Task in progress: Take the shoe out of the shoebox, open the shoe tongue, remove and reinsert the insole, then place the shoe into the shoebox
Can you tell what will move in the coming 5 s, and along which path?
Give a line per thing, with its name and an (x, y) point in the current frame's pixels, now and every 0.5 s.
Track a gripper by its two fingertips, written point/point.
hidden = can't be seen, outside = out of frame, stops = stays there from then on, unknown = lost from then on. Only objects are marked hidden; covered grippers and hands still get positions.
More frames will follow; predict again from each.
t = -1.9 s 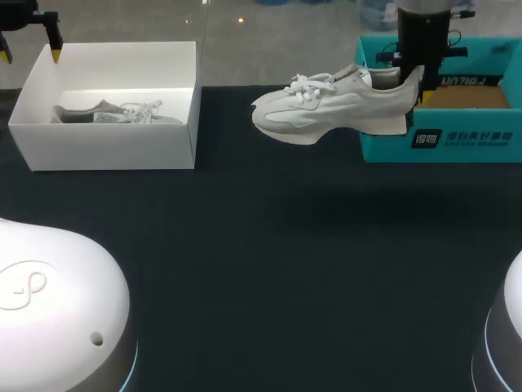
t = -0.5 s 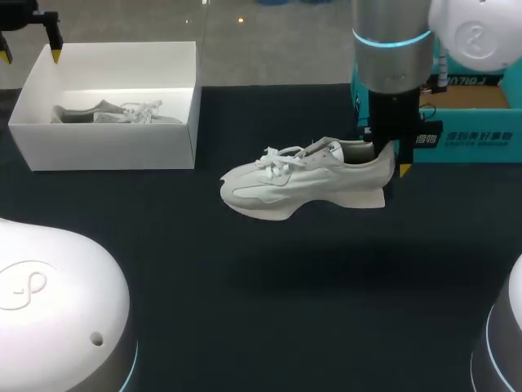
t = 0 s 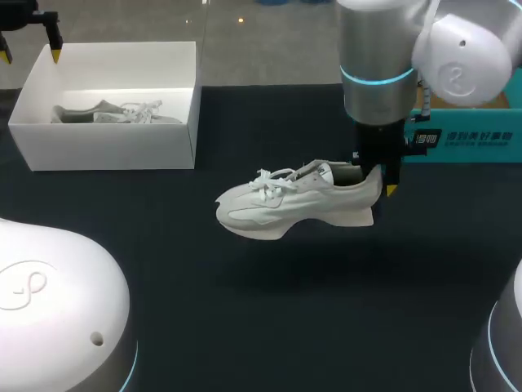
white sneaker: (299, 199) (293, 237) (281, 248) stops
black and blue insole: (307, 201) (299, 238) (286, 249) stops
robot's right gripper: (377, 193)/(386, 192) (367, 228)/(375, 227) (350, 244)/(358, 244) (333, 240)/(361, 240) (330, 214)/(371, 206) (346, 199)/(378, 182) (359, 202)/(372, 185) (377, 196)/(380, 170) (379, 194)/(381, 166) (373, 216)/(373, 185) (365, 237)/(364, 204)

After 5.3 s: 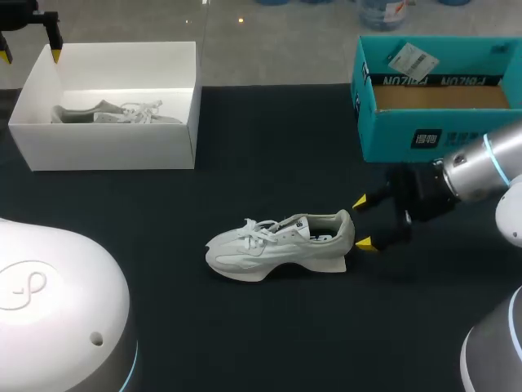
robot's left gripper: (54, 61)/(12, 62) (55, 61)/(12, 62) (55, 61)/(12, 62) (55, 61)/(12, 62) (55, 61)/(12, 62) (55, 61)/(12, 62) (55, 61)/(12, 62) (53, 57)/(9, 64) (66, 61)/(27, 76) (67, 62)/(30, 79) (75, 74)/(54, 94)
robot's right gripper: (359, 246)/(356, 213) (348, 256)/(345, 223) (338, 262)/(334, 230) (332, 263)/(328, 234) stops

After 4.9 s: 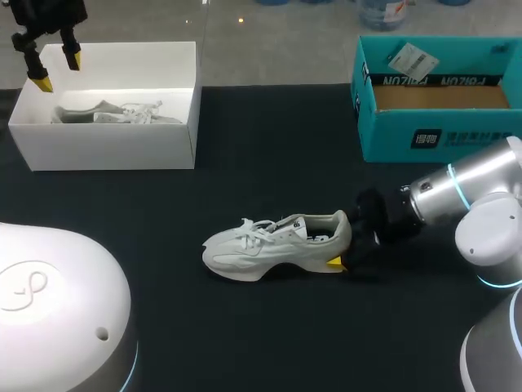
robot's left gripper: (74, 71)/(49, 91) (93, 93)/(90, 113) (101, 99)/(110, 120) (100, 100)/(112, 121) (116, 120)/(147, 134) (150, 154)/(192, 165) (179, 171)/(222, 181) (185, 174)/(228, 185) (209, 188)/(254, 193) (246, 206)/(289, 214) (271, 215)/(313, 224)

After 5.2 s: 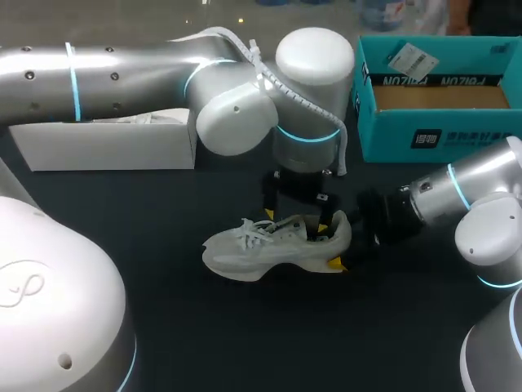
robot's left gripper: (276, 216)/(317, 227) (257, 215)/(298, 226) (247, 218)/(276, 223) (257, 220)/(259, 220) (239, 209)/(241, 209) (217, 225)/(219, 224) (205, 226)/(229, 224) (207, 201)/(250, 204) (216, 177)/(249, 196) (231, 174)/(245, 204) (259, 176)/(251, 210)

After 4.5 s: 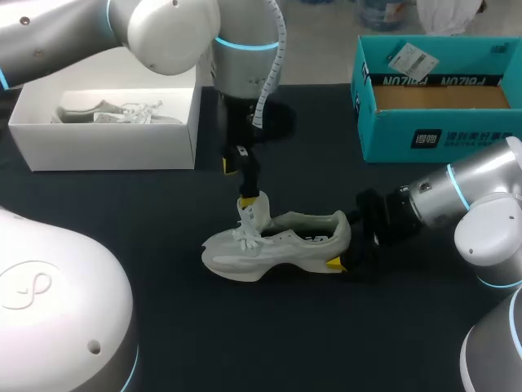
robot's left gripper: (231, 174)/(245, 204) (259, 176)/(251, 210) (281, 203)/(275, 215) (282, 211)/(281, 212) (295, 223)/(294, 223) (306, 221)/(306, 222) (307, 231)/(307, 232) (299, 242)/(298, 242) (295, 246)/(295, 247) (293, 247)/(291, 254) (292, 249)/(290, 259)

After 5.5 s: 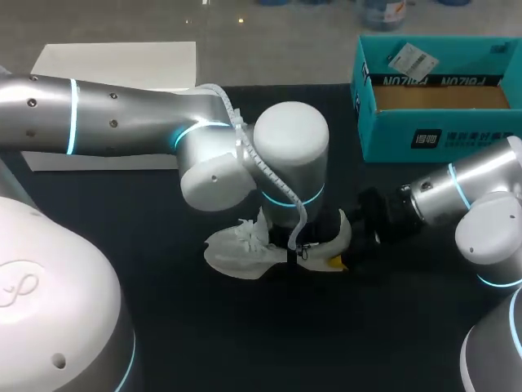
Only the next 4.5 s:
black and blue insole: (284, 247) (284, 246) (285, 240) (281, 229) (290, 229) (298, 231) (303, 231) (306, 231) stops
robot's left gripper: (292, 251)/(292, 256) (291, 245)/(291, 246) (288, 230)/(288, 230) (279, 219)/(279, 220) (293, 222)/(293, 222) (298, 217)/(299, 229) (303, 223)/(303, 238) (314, 231)/(314, 234) (312, 222)/(312, 224) (310, 219)/(310, 235)

